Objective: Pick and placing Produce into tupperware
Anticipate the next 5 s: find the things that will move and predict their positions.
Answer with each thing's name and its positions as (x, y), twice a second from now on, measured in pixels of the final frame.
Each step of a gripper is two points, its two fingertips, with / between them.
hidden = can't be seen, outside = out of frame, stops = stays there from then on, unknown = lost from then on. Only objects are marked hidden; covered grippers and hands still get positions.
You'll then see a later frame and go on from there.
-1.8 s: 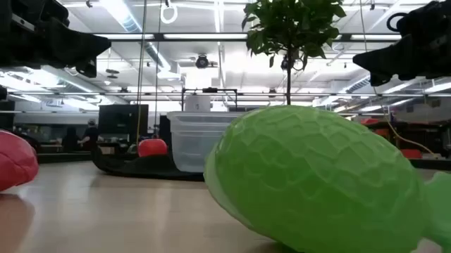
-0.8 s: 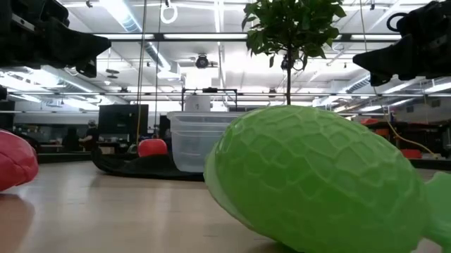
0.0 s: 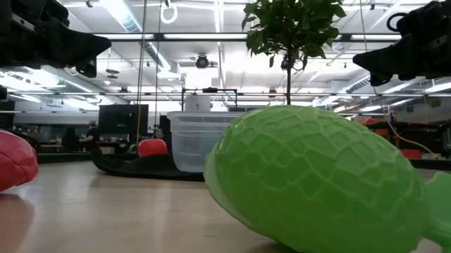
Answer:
robot's left gripper: (109, 44)/(108, 43) (109, 44)/(108, 43) (110, 35)/(108, 33) outside outside outside outside outside outside (139, 59)/(140, 56) (140, 99)/(142, 95)
robot's right gripper: (354, 59)/(352, 60) (354, 59)/(352, 60) (354, 59)/(352, 60) (354, 59)/(352, 60) (354, 53)/(352, 54) outside outside outside outside outside outside

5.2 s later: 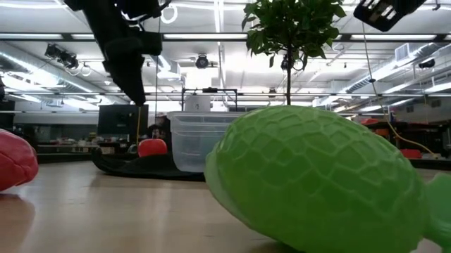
red toy apple: (152, 150) (152, 150) (152, 150) (152, 150) (152, 150) (152, 150) (152, 150) (152, 150) (160, 138) (172, 120) (189, 91)
robot's left gripper: (143, 105)/(145, 102) (151, 105)/(148, 104) (148, 128)/(145, 129) (154, 136)/(152, 139) (155, 143)/(156, 143) (156, 150)/(157, 151) (154, 154)/(155, 155) (155, 154)/(156, 155) (155, 154)/(156, 154) (167, 134)/(169, 133) (196, 94)/(199, 82)
robot's right gripper: outside/(403, 16) (420, 3)/(379, 39) (420, 4)/(379, 39) (419, 2)/(378, 38) outside/(376, 34) outside/(376, 33) stops

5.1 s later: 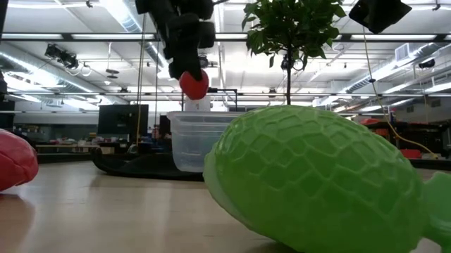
red toy apple: (194, 84) (202, 86) (205, 92) (203, 109) (200, 126) (197, 135) (197, 145) (198, 151) stops
robot's left gripper: (198, 91)/(200, 78) (208, 89)/(210, 75) (209, 102)/(211, 90) (207, 120)/(207, 113) (202, 134)/(201, 131) (200, 136)/(199, 134) (200, 136)/(198, 133) (213, 104)/(214, 97) (200, 93)/(205, 89) (209, 110)/(209, 109) (204, 125)/(204, 125)

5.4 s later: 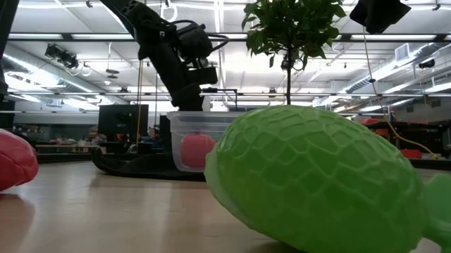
robot's left gripper: (206, 129)/(208, 131) (210, 134)/(212, 136) (211, 134)/(213, 135) (211, 134)/(213, 135) (216, 126)/(218, 127) (217, 114)/(218, 113) (213, 119)/(215, 118) (216, 135)/(219, 134) (219, 144)/(223, 143) (220, 143)/(222, 143) (220, 125)/(223, 124)

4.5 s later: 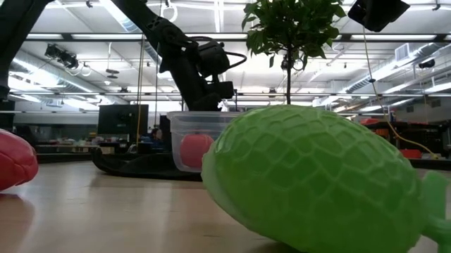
dark green toy vegetable: hidden (219, 126) (225, 90) (235, 78) (232, 95) (229, 112) (226, 128) (225, 134) (226, 136) stops
robot's left gripper: (220, 143)/(222, 143) (220, 125)/(223, 124) (225, 79)/(229, 70) (234, 82)/(237, 72) (236, 105)/(239, 98) (231, 111)/(232, 106) (227, 123)/(227, 119) (227, 127)/(227, 123) (227, 125)/(228, 121) (233, 88)/(239, 81) (222, 62)/(229, 52)
robot's right gripper: outside/(371, 29) outside/(371, 29) outside/(371, 29) (395, 2)/(366, 32) (393, 1)/(365, 32) (393, 1)/(365, 32) outside/(364, 31) outside/(364, 30) outside/(365, 30) outside/(373, 28) (392, 59)/(380, 76)

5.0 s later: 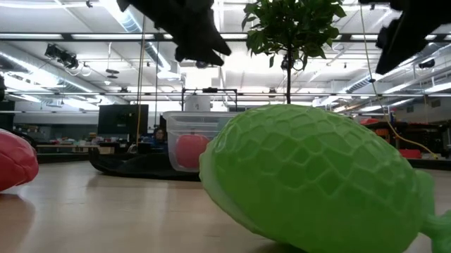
robot's left gripper: (222, 62)/(229, 52) (206, 47)/(212, 37) (193, 50)/(197, 42) (194, 50)/(197, 42) (194, 49)/(198, 42) (194, 49)/(198, 42) (194, 51)/(198, 44) stops
robot's right gripper: (392, 59)/(380, 76) (402, 112)/(388, 119) (357, 126)/(361, 130) (331, 121)/(337, 129) (318, 124)/(323, 135) (303, 92)/(302, 109) (309, 82)/(302, 104) (288, 108)/(286, 122) (285, 139)/(283, 146) (283, 152)/(281, 153) (282, 154)/(279, 156)

